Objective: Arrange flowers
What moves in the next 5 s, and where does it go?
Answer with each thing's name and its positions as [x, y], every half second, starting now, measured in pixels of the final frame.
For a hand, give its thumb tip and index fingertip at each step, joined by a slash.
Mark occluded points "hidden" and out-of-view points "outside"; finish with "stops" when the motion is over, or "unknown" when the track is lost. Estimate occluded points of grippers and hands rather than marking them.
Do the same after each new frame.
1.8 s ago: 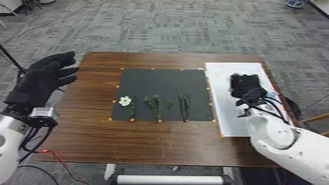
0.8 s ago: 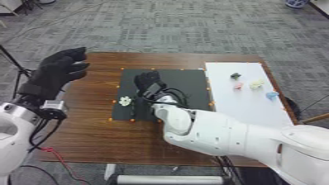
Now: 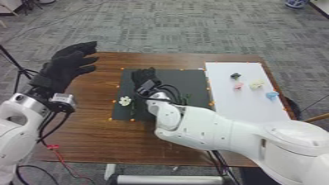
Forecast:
left hand: [81, 53]/[96, 44] [84, 52]/[99, 42] [84, 52]/[99, 41] [84, 51]/[99, 41] [84, 51]/[98, 41] [80, 53]/[94, 43] [61, 63]/[78, 53] [43, 72]/[61, 63] [26, 76]/[45, 67] [19, 58]/[35, 50] [21, 53]/[39, 45]
right hand: [136, 89]/[134, 83] [133, 90]/[130, 82] [133, 90]/[130, 82] [134, 90]/[130, 81] [134, 90]/[130, 80] [139, 89]/[137, 76] [171, 87]/[171, 71] [203, 84]/[206, 65] [234, 86]/[240, 64] [263, 102]/[269, 86] [271, 97]/[278, 82]

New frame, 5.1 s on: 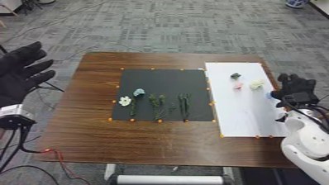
blue flower head: [272, 96] hidden hidden hidden hidden hidden hidden hidden [252, 92] [213, 77] [166, 71]
left hand: [22, 53]/[40, 44] [22, 53]/[45, 41] [22, 54]/[45, 42] [22, 55]/[44, 43] [22, 56]/[44, 44] [20, 55]/[43, 44] [20, 55]/[43, 44] [21, 56]/[43, 44] [19, 59]/[42, 48] [16, 65]/[38, 55] [22, 69]/[43, 58]
right hand: [271, 95]/[279, 80] [265, 99]/[269, 88] [264, 97]/[268, 85] [262, 94]/[267, 82] [261, 91]/[266, 80] [272, 93]/[279, 83] [273, 96]/[276, 88] [269, 99]/[270, 93] [254, 95]/[254, 88] [217, 79]/[217, 73] [169, 74]/[166, 67]

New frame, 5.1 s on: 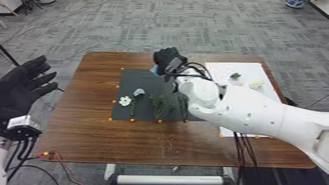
blue flower head: [156, 70] [156, 94] [155, 96] [153, 89] [154, 89] [156, 91] [157, 93] stops
right hand: [159, 73]/[156, 66] [158, 94]/[153, 87] [158, 97]/[153, 89] [156, 93]/[151, 83] [156, 92]/[146, 74] [156, 92]/[147, 75] [156, 92]/[151, 83] [155, 78]/[153, 52] [208, 64]/[211, 42] [236, 79]/[239, 65] [237, 88]/[238, 78]

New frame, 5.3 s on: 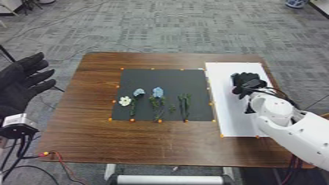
pink flower head: [237, 87] [222, 83] [172, 77] [164, 94] [166, 92] [162, 96] [163, 91] [165, 93] [167, 96] stops
left hand: [20, 66]/[42, 55] [19, 66]/[42, 55] [23, 72]/[44, 63] stops
right hand: [234, 91]/[235, 84] [224, 88]/[224, 81] [177, 82]/[174, 73] [169, 98]/[164, 89] [171, 96]/[166, 86] [167, 99]/[161, 89] [168, 94]/[162, 84] [186, 84]/[184, 68] [204, 75]/[205, 52] [225, 77]/[227, 58] [247, 86]/[250, 80]

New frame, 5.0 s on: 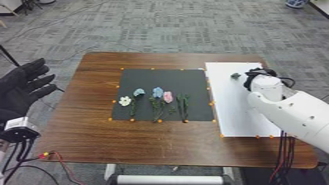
cream flower head: hidden hidden hidden [192, 80] [188, 85] [185, 89] stops
right hand: [247, 86]/[250, 80] [228, 85]/[229, 78] [209, 84]/[208, 76] [196, 84]/[194, 76] [193, 87]/[190, 78] [190, 89]/[186, 81] [189, 90]/[185, 81] [191, 84]/[189, 71] [210, 75]/[213, 55] [228, 80]/[230, 71] [221, 89]/[221, 83]

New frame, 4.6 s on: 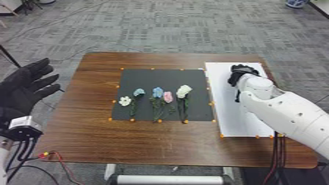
dark green flower head: hidden hidden [203, 101] [197, 105] [193, 106] stops
left hand: [27, 71]/[48, 61] [27, 71]/[48, 60] [27, 70]/[48, 60] [27, 70]/[48, 60] [27, 70]/[47, 59] [27, 70]/[47, 59] [36, 75]/[52, 63] [55, 82]/[63, 68] [65, 80]/[77, 65] [69, 74]/[81, 59] [71, 71]/[84, 56]
right hand: [231, 82]/[233, 76] [218, 91]/[218, 85] [205, 100]/[202, 95] [199, 103]/[196, 97] [195, 104]/[192, 97] [197, 96]/[198, 83] [217, 80]/[218, 65] [235, 85]/[239, 72] [236, 90]/[243, 79] [229, 91]/[235, 80] [225, 91]/[230, 81]

